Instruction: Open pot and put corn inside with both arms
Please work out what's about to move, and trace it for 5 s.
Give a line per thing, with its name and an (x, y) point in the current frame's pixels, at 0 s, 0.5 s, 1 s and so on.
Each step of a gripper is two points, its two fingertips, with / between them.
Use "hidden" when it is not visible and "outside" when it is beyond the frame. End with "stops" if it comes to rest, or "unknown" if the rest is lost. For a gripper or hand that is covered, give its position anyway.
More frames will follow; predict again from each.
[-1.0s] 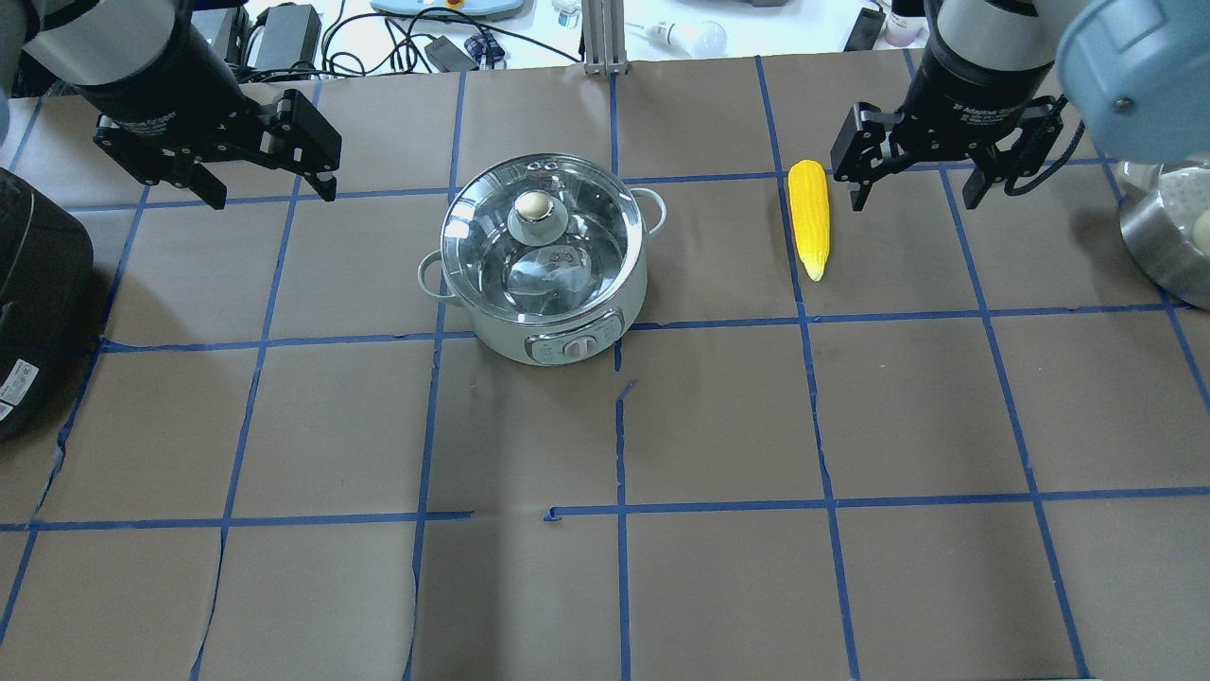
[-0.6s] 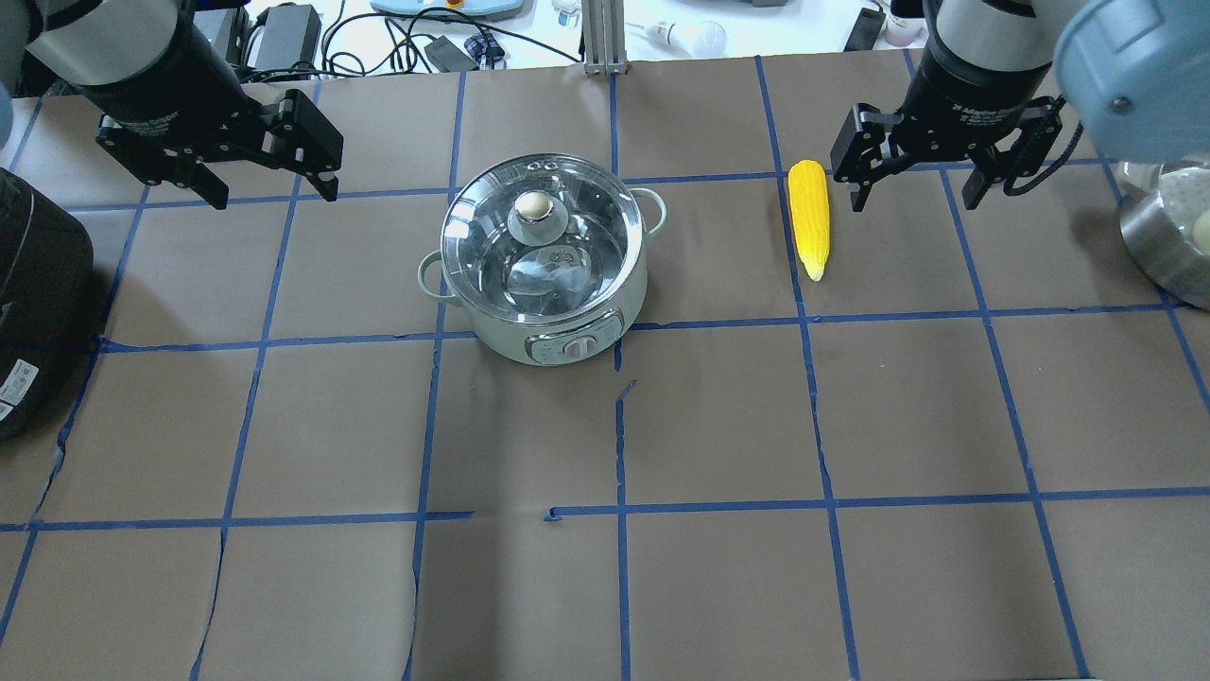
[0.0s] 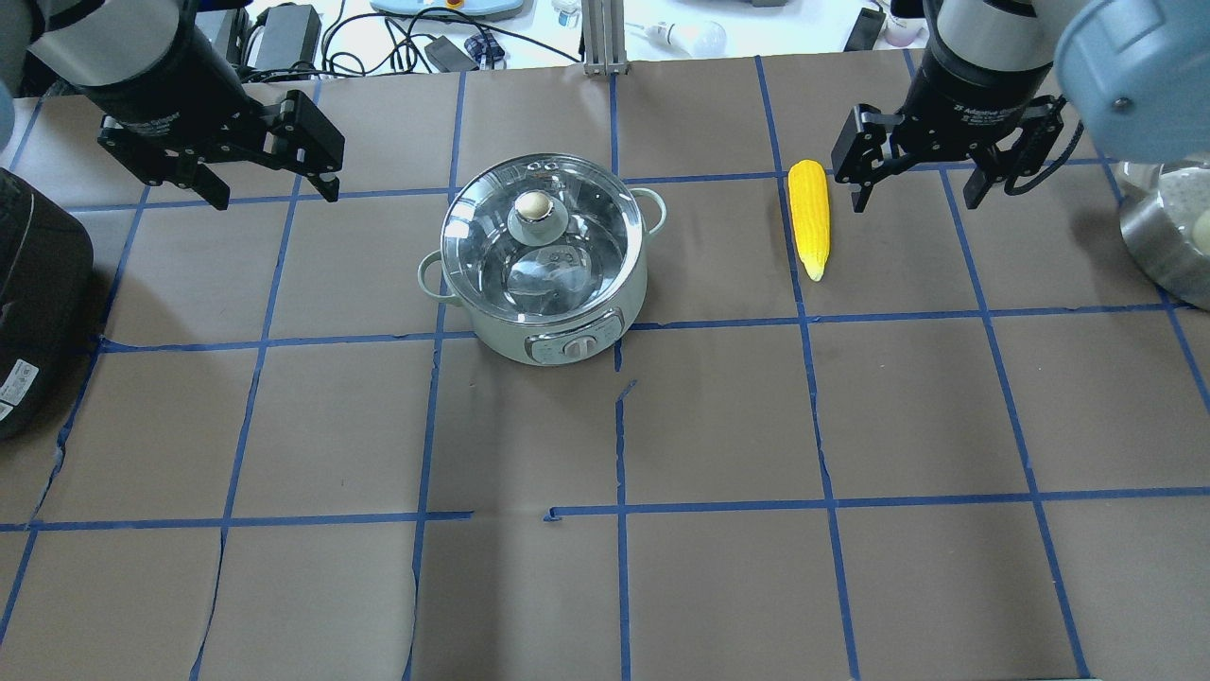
robot's left gripper: (232, 202)/(332, 194) (230, 202)/(331, 194) (231, 203)/(332, 195) (251, 204)/(350, 198) (261, 200)/(362, 197) (326, 133)/(417, 120) (443, 139)/(524, 129) (471, 189)/(546, 178) (490, 216)/(562, 204) (503, 222)/(567, 213) (515, 219)/(554, 214)
robot's right gripper: (861, 203)/(964, 200) (862, 204)/(964, 201) (861, 204)/(963, 201) (867, 203)/(970, 201) (868, 205)/(969, 202) (849, 175)/(941, 174) (812, 150)/(889, 149) (794, 172)/(862, 174) (795, 190)/(859, 193) (785, 204)/(845, 208) (795, 208)/(825, 211)

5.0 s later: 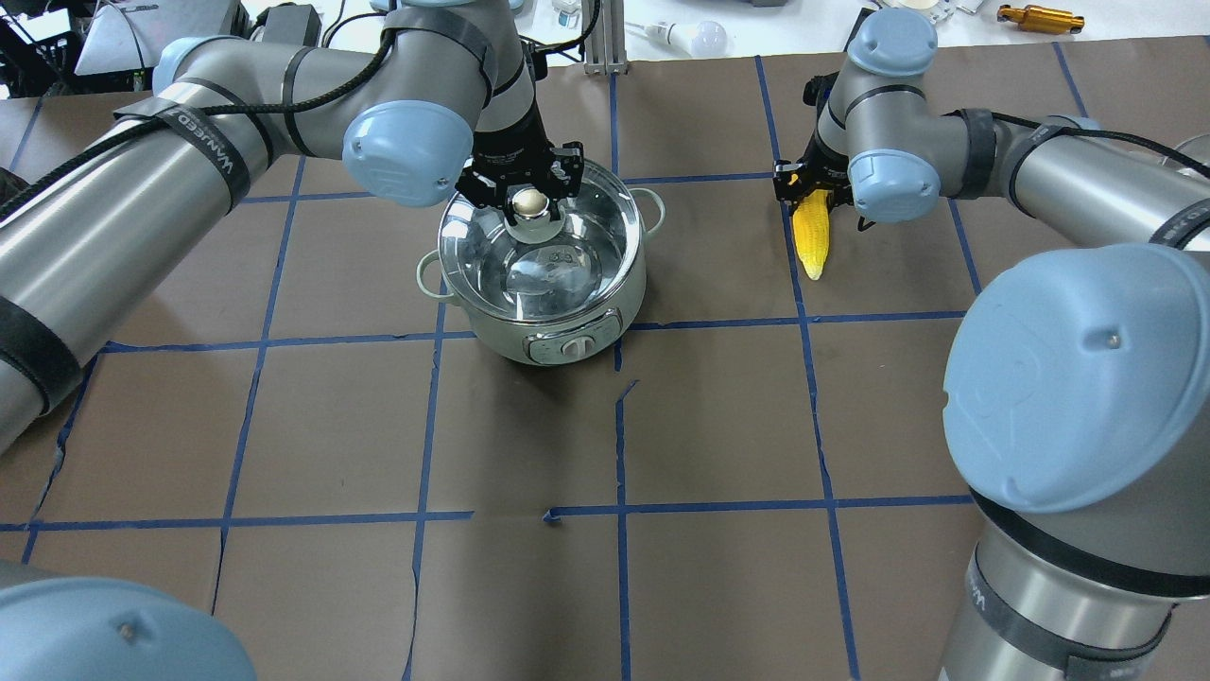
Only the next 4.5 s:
glass pot lid: (537, 236) (444, 212) (327, 233) (254, 276) (258, 297) (258, 309) (260, 316) stops
yellow corn cob: (809, 218) (815, 186) (742, 167) (623, 170) (552, 210) (538, 244) (539, 254) stops
robot's left gripper: (515, 219)/(554, 214) (444, 188)/(485, 185) (295, 208)/(335, 206) (225, 265)/(261, 260) (234, 286)/(267, 284) (230, 297)/(263, 293) (232, 301)/(266, 297) (210, 275)/(275, 265) (251, 223)/(326, 213) (283, 210)/(372, 202)
robot's right gripper: (795, 208)/(825, 211) (805, 175)/(829, 177) (732, 145)/(760, 148) (602, 152)/(631, 154) (537, 196)/(564, 197) (531, 226)/(561, 227) (507, 216)/(575, 219) (551, 176)/(627, 181) (701, 150)/(788, 158) (837, 194)/(936, 197)

